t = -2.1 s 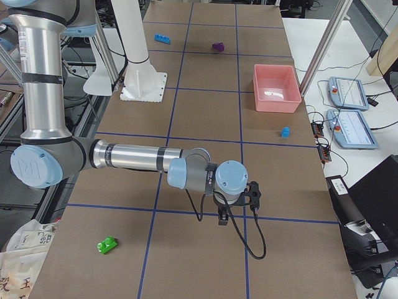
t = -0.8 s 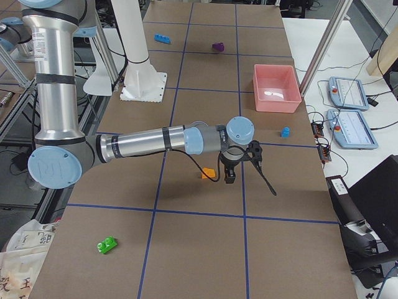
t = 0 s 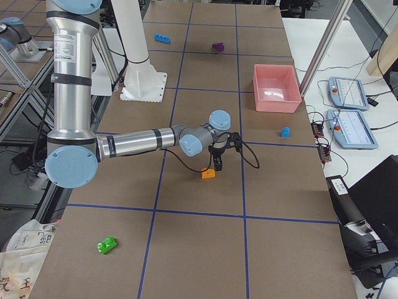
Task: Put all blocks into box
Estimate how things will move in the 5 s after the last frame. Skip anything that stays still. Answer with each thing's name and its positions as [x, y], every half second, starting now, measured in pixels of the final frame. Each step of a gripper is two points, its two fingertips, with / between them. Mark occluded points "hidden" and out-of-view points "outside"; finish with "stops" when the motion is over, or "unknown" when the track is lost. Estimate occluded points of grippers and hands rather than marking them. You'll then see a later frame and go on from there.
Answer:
orange block: [208, 174] [208, 174] [208, 174] [215, 163] [229, 142] [242, 121] [255, 103] [267, 88] [279, 73] [281, 75] [283, 78]
robot's left gripper: outside outside outside outside outside [231, 2]/[228, 7] [225, 19]/[222, 24] [225, 30]/[221, 36] [225, 36]/[221, 42] [223, 40]/[218, 46] [221, 43]/[217, 50]
robot's right gripper: [213, 154]/[217, 170] [208, 162]/[210, 177] [206, 167]/[208, 180] [204, 171]/[205, 177] [212, 156]/[212, 162] [235, 131]/[235, 137] [250, 91]/[250, 97] [263, 72]/[262, 77] [276, 73]/[276, 77] [284, 73]/[285, 78] [286, 72]/[287, 77]

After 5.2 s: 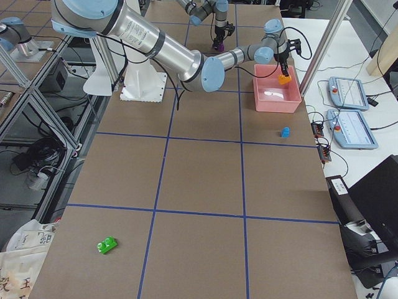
orange block: [284, 79] [277, 95] [277, 97] [277, 97] [277, 97] hidden hidden hidden hidden hidden hidden
purple block: [218, 47] [218, 47] [217, 48] [220, 43] [229, 39] [256, 48] [276, 57] [275, 66] [270, 76] [267, 81] [267, 81]
small blue block: [285, 132] [285, 132] [285, 132] [285, 132] [285, 132] [285, 132] [285, 132] [285, 132] [285, 133] [286, 126] [287, 111]
robot's left gripper: [221, 45]/[216, 51] [221, 45]/[217, 51] [220, 47]/[219, 49] [227, 39]/[226, 41] [251, 32]/[252, 34] [274, 43]/[275, 45] [280, 57]/[281, 59] [278, 64]/[278, 67] [275, 67]/[276, 70] [272, 66]/[274, 73] [272, 63]/[274, 71]
robot's right gripper: [287, 70]/[287, 75] [287, 61]/[288, 73] [292, 59]/[293, 72] [293, 78]/[299, 89] [297, 100]/[304, 111] [291, 115]/[297, 126] [284, 123]/[290, 134] [281, 126]/[287, 136] [282, 128]/[287, 137] [287, 133]/[289, 137] [292, 122]/[294, 126]

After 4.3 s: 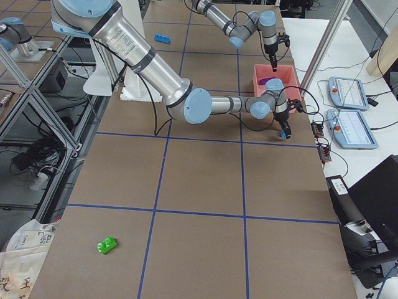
small blue block: [285, 133] [286, 118] [288, 103] [286, 92] [281, 84] [277, 83] [273, 88] [270, 93] stops
robot's left gripper: [274, 67]/[275, 72] [272, 65]/[274, 72] [268, 59]/[270, 66] [249, 38]/[248, 45] [226, 22]/[223, 29] [211, 15]/[208, 22] [196, 14]/[193, 20] [183, 27]/[180, 33] [172, 32]/[169, 38] [169, 32]/[166, 39] [168, 33]/[164, 39]
robot's right gripper: [284, 130]/[289, 138] [289, 130]/[291, 134] [291, 108]/[293, 113] [284, 78]/[286, 82] [281, 77]/[282, 81] [280, 75]/[282, 81] [277, 63]/[279, 73] [271, 61]/[273, 72] [264, 62]/[266, 73] [252, 64]/[253, 75] [235, 82]/[238, 92]

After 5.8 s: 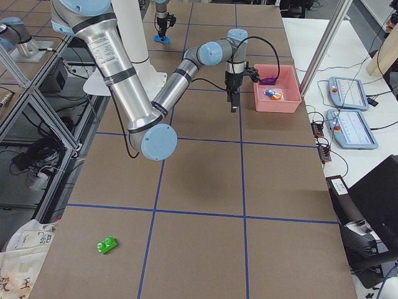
long blue block: [162, 39] [162, 34] [168, 31] [179, 29] [200, 28] [232, 26] [252, 30] [272, 35] [286, 39] [287, 41] [286, 42]
robot's left gripper: [165, 39]/[163, 42] [164, 35]/[163, 37] [168, 30]/[167, 32] [182, 31]/[181, 31] [206, 30]/[206, 30] [234, 27]/[235, 27] [258, 27]/[260, 27] [280, 32]/[283, 32] [288, 40]/[292, 40] stops
robot's right gripper: [229, 104]/[233, 114] [227, 121]/[233, 132] [223, 145]/[230, 159] [215, 163]/[222, 180] [186, 188]/[193, 207] [151, 215]/[159, 234] [121, 227]/[127, 248] [111, 229]/[117, 251] [108, 235]/[113, 257] stops

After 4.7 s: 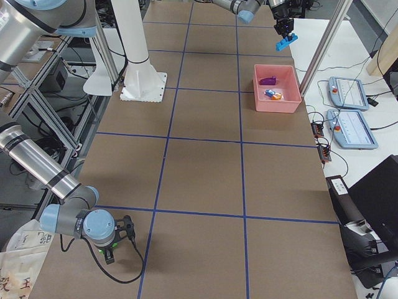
small blue block: [269, 93] [269, 93] [269, 93] [267, 93] [263, 93] [261, 92] hidden hidden hidden [261, 92] [261, 92]
long blue block: [287, 42] [286, 43] [285, 44] [279, 61] [271, 83] [266, 97] hidden hidden hidden [266, 97] [267, 97]
green block: [107, 245] [107, 247] [107, 249] [113, 241] [121, 231] [143, 207] [192, 154] [229, 117] [247, 103] [266, 89] [270, 87]
robot's left gripper: [287, 42]/[291, 41] [287, 42]/[290, 41] [286, 43]/[289, 42] [284, 46]/[288, 46] [279, 56]/[286, 55] [274, 57]/[283, 55] [263, 47]/[271, 46] [246, 30]/[250, 30] [232, 18]/[235, 20] [228, 17]/[231, 19] [228, 17]/[230, 19]
robot's right gripper: [105, 235]/[110, 256] [109, 237]/[114, 258] [110, 240]/[113, 253] [113, 242]/[115, 249] [123, 228]/[125, 236] [142, 197]/[144, 205] [199, 147]/[202, 154] [246, 89]/[247, 96] [275, 74]/[276, 79] [277, 79]/[278, 84] [274, 83]/[276, 88]

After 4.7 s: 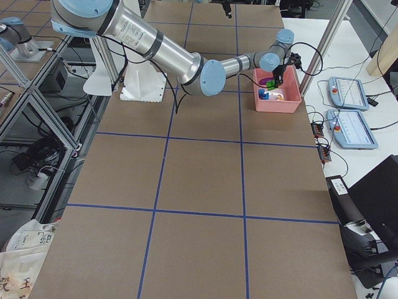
green block: [272, 85] [269, 88] [265, 92] [263, 95] hidden hidden hidden [263, 95] stops
robot's left gripper: [228, 17]/[231, 19] [228, 17]/[230, 20] [228, 15]/[230, 18] [229, 1]/[227, 7] outside/[224, 5] [225, 2]/[222, 8] [224, 3]/[222, 9] outside/[225, 5] outside/[225, 0] stops
robot's right gripper: [275, 83]/[276, 87] [275, 81]/[277, 88] [282, 71]/[285, 83] [275, 95]/[281, 107] [260, 133]/[263, 148] [245, 157]/[246, 177] [224, 177]/[225, 199] [220, 185]/[223, 207] [221, 185]/[223, 207] [220, 185]/[223, 207] [218, 183]/[220, 205]

